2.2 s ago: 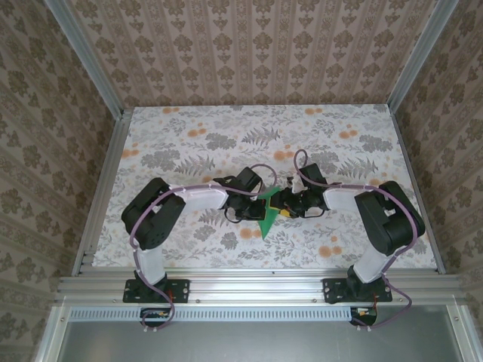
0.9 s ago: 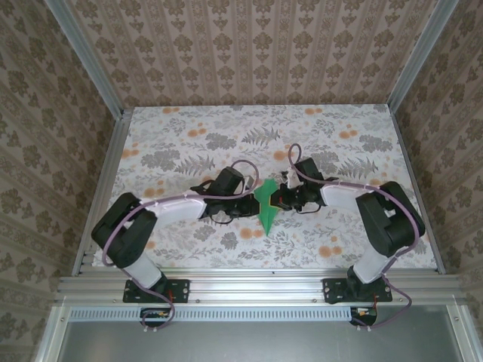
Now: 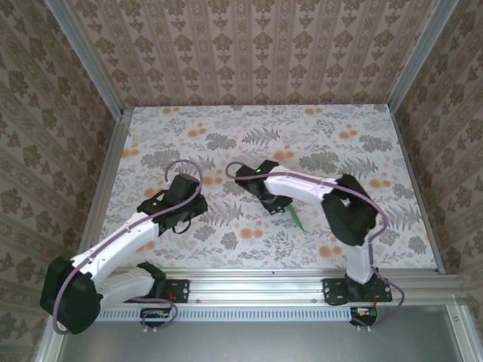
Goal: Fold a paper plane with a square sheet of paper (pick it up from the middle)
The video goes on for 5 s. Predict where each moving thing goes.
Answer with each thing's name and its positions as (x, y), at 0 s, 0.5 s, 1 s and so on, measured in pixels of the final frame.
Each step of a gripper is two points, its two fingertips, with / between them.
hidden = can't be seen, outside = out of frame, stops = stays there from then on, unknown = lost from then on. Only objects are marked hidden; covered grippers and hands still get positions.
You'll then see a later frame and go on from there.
green folded paper: (285, 202) (261, 216) (261, 215) (261, 215) (262, 214) (262, 214) stops
robot's left gripper: (198, 204)/(202, 202) (193, 208)/(200, 205) (223, 215)/(230, 213) (235, 218)/(241, 217) (242, 220)/(254, 218) (246, 219)/(259, 215) (248, 220)/(259, 215) (252, 218)/(260, 214) (255, 215)/(262, 212) (258, 215)/(259, 215) (258, 214)/(258, 214)
robot's right gripper: (286, 202)/(287, 202) (250, 217)/(266, 211) (269, 220)/(270, 220) (270, 219)/(271, 219) (273, 221)/(274, 221) (272, 221)/(273, 221) (273, 221)/(273, 221) (272, 221)/(273, 221) (273, 221)/(273, 221) (274, 218)/(277, 219) (275, 227)/(283, 225)

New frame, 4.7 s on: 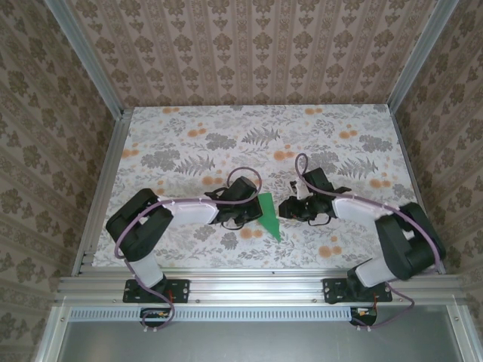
green folded paper: (266, 215) (266, 215) (266, 215) (266, 215) (266, 215) (265, 214) (264, 212) (267, 209) (269, 206) (271, 205) (276, 202)
robot's left gripper: (259, 213)/(259, 213) (258, 215)/(258, 215) (257, 215)/(258, 215) (258, 215)/(258, 215) (258, 215)/(258, 215) (254, 215)/(259, 213) (242, 208)/(256, 203) (239, 202)/(253, 196) (247, 206)/(254, 204) (259, 205)/(266, 203) (267, 203)/(273, 202)
robot's right gripper: (278, 214)/(284, 216) (273, 234)/(281, 229) (262, 237)/(269, 228) (260, 231)/(264, 225) (263, 226)/(263, 226) (264, 225)/(264, 225) (264, 224)/(264, 224) (266, 221)/(266, 221) (271, 215)/(271, 215) stops

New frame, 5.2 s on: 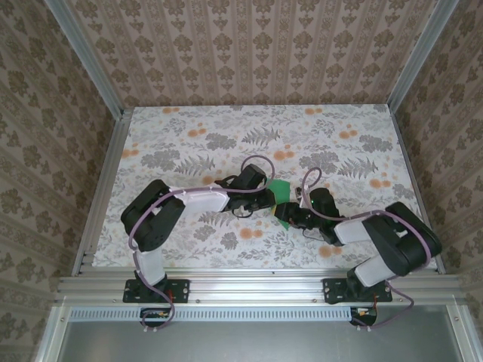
green folded paper: (280, 200) (281, 200) (280, 199) (280, 198) (278, 198) (275, 201) (265, 208) (261, 211) (260, 213) (258, 211) (257, 211)
robot's left gripper: (267, 203)/(272, 201) (268, 201)/(273, 199) (270, 200)/(275, 198) (271, 197)/(274, 196) (270, 198)/(272, 197) (256, 197)/(266, 193) (236, 200)/(250, 195) (242, 204)/(260, 197) (248, 204)/(254, 201) (250, 201)/(250, 201) (249, 202)/(249, 202)
robot's right gripper: (272, 211)/(278, 214) (282, 210)/(293, 211) (277, 214)/(288, 211) (274, 215)/(284, 208) (277, 208)/(281, 206) (276, 211)/(276, 211) (266, 219)/(266, 219) (262, 219)/(262, 219) (263, 221)/(263, 221) (261, 228)/(268, 222) (258, 229)/(265, 221)

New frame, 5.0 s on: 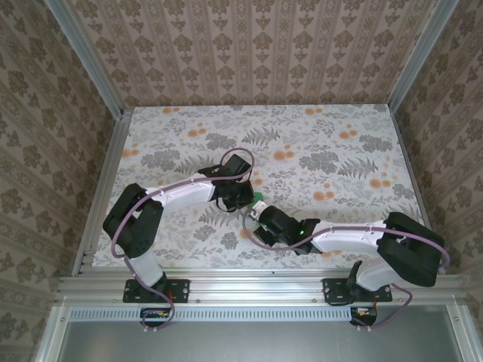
robot's left gripper: (249, 202)/(249, 202) (249, 203)/(249, 202) (243, 205)/(251, 201) (232, 202)/(242, 197) (247, 205)/(252, 203) (253, 205)/(258, 203) (254, 205)/(259, 204) (254, 206)/(259, 204) (254, 206)/(259, 205) (258, 204)/(262, 203) (257, 201)/(262, 199)
robot's right gripper: (258, 229)/(266, 221) (261, 227)/(263, 224) (259, 226)/(259, 226) (255, 223)/(255, 223) (256, 222)/(256, 222) (256, 220)/(256, 220) (256, 219)/(262, 221) (258, 219)/(267, 221) (257, 222)/(267, 222) (255, 223)/(267, 221) (260, 221)/(265, 220)

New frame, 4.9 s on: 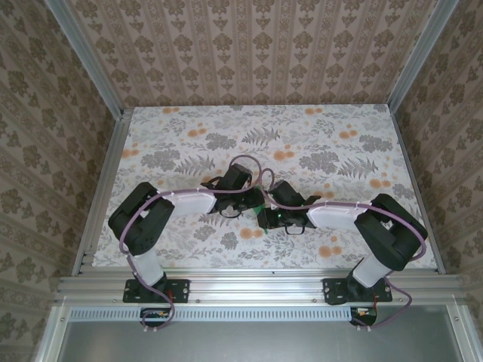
robot's left gripper: (257, 202)/(262, 200) (256, 198)/(261, 196) (254, 198)/(260, 196) (259, 204)/(265, 202) (261, 206)/(266, 205) (262, 205)/(268, 203) (263, 204)/(269, 202) (264, 204)/(269, 202) (261, 194)/(268, 192) (260, 200)/(268, 198) (259, 203)/(265, 201)

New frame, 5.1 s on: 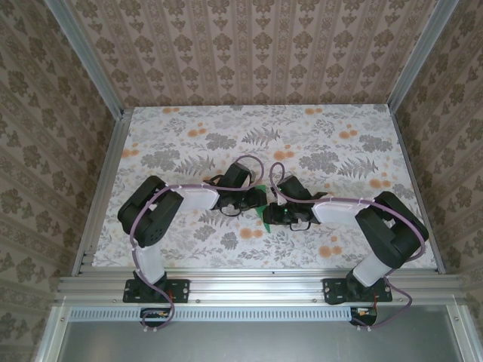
robot's left gripper: (259, 204)/(265, 202) (260, 203)/(266, 202) (261, 203)/(267, 201) (261, 203)/(267, 202) (262, 204)/(268, 203) (263, 206)/(268, 204) (263, 208)/(269, 206) (263, 207)/(269, 206) (264, 207)/(269, 205) (264, 207)/(270, 205) (259, 187)/(268, 185)
robot's right gripper: (264, 219)/(269, 219) (265, 216)/(271, 217) (260, 216)/(261, 216) (265, 217)/(266, 217) (267, 220)/(268, 221) (269, 226)/(269, 227) (269, 233)/(269, 233) (271, 242)/(271, 242) (270, 229)/(272, 230) (264, 227)/(265, 227) (264, 230)/(265, 230)

